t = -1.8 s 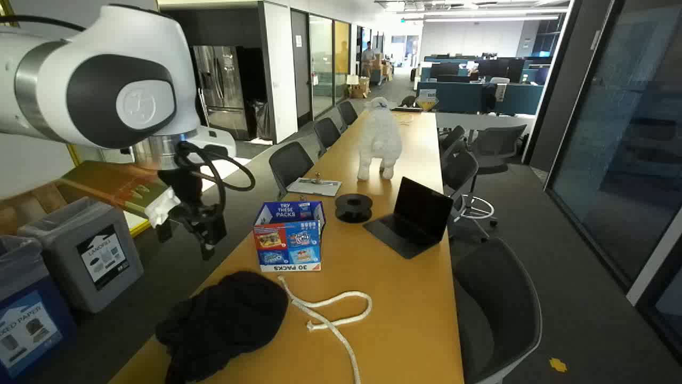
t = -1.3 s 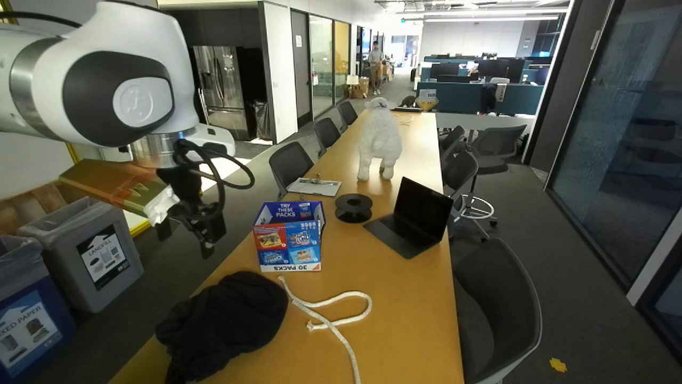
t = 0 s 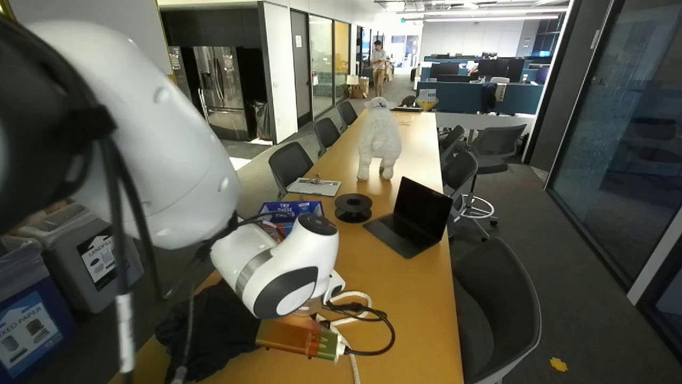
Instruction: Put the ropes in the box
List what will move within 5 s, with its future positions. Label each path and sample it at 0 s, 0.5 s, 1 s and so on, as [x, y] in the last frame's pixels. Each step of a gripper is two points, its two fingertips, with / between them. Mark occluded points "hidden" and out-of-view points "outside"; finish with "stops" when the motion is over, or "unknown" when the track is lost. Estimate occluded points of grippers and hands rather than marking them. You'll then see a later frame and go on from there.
white rope: [336, 340] [336, 340] [336, 340] [336, 340] [336, 340] [336, 340] [335, 340] [327, 322] [315, 294] [305, 261] [295, 222]
gripper: [309, 353]/[271, 345] [318, 374]/[283, 371] [355, 366]/[323, 368] [371, 363]/[339, 364] [370, 364]/[340, 364] [370, 363]/[349, 363] [357, 363]/[353, 363] [347, 341]/[343, 342] [325, 273]/[321, 274] [318, 206]/[313, 206] [312, 153]/[307, 153]

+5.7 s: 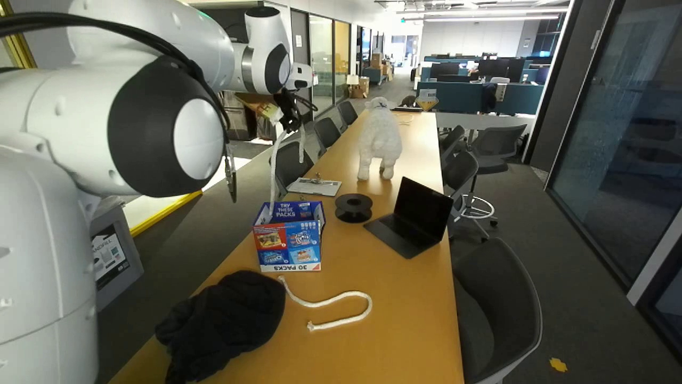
white rope: [281, 165] [276, 170] [285, 179] [289, 186] [297, 192] [289, 199] [283, 201] [278, 202] [274, 209] [274, 216] [274, 221]
gripper: [292, 133]/[289, 131] [282, 135]/[279, 133] [292, 154]/[289, 152] [298, 166]/[295, 164] [307, 171]/[304, 170] [299, 180]/[296, 179] [289, 182]/[286, 181] [283, 174]/[279, 173] [277, 189]/[274, 187] [279, 201]/[276, 199] [282, 205]/[279, 202]

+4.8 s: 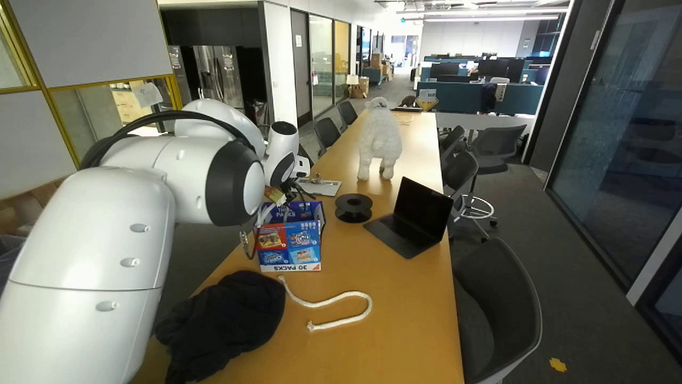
white rope: [330, 305] [330, 305] [330, 305] [330, 305] [330, 305] [330, 305] [330, 305] [330, 305] [330, 305] [332, 304] [337, 293]
gripper: [281, 203]/[279, 201] [287, 209]/[278, 202] [302, 220]/[283, 210] [298, 247]/[277, 237] [310, 278]/[291, 264] [312, 303]/[301, 285] [316, 300]/[309, 280] [317, 310]/[312, 291] [320, 310]/[316, 297] [320, 303]/[319, 301] [330, 278]/[329, 275]

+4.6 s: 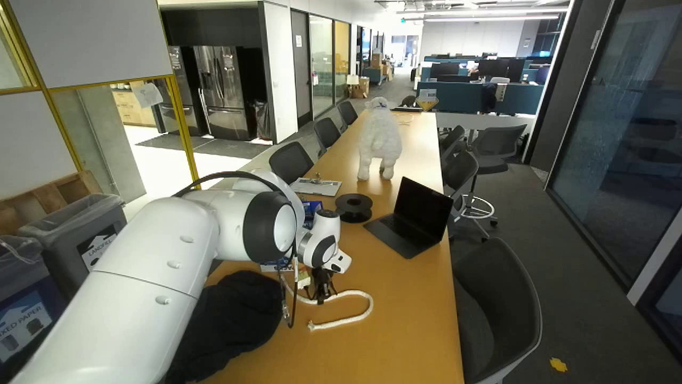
white rope: [332, 304] [338, 288] [345, 237] [334, 180] [322, 129] [296, 128] [279, 153] [282, 169] [286, 185] [291, 200] [293, 210]
gripper: [321, 303]/[320, 301] [332, 266]/[331, 264] [342, 208]/[340, 206] [343, 141]/[341, 140] [308, 87]/[307, 85] [284, 93]/[282, 91] [270, 119]/[269, 117] [270, 135]/[269, 133] [276, 163]/[274, 161] [292, 186]/[290, 185] [295, 200]/[294, 198]

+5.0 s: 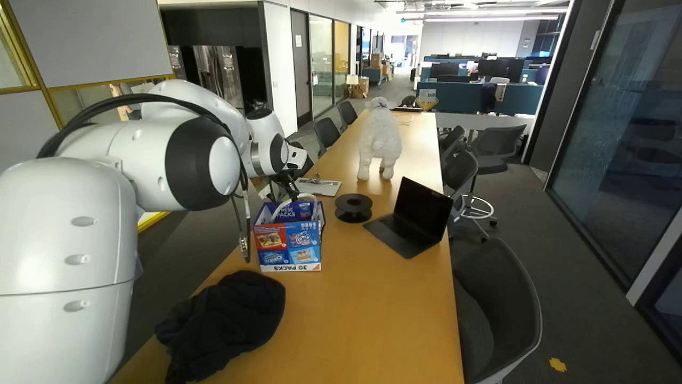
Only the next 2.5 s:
gripper: [295, 200]/[294, 198] [289, 211]/[287, 208] [290, 217]/[279, 209] [292, 214]/[267, 206] [292, 235]/[259, 227] [322, 252]/[281, 250]

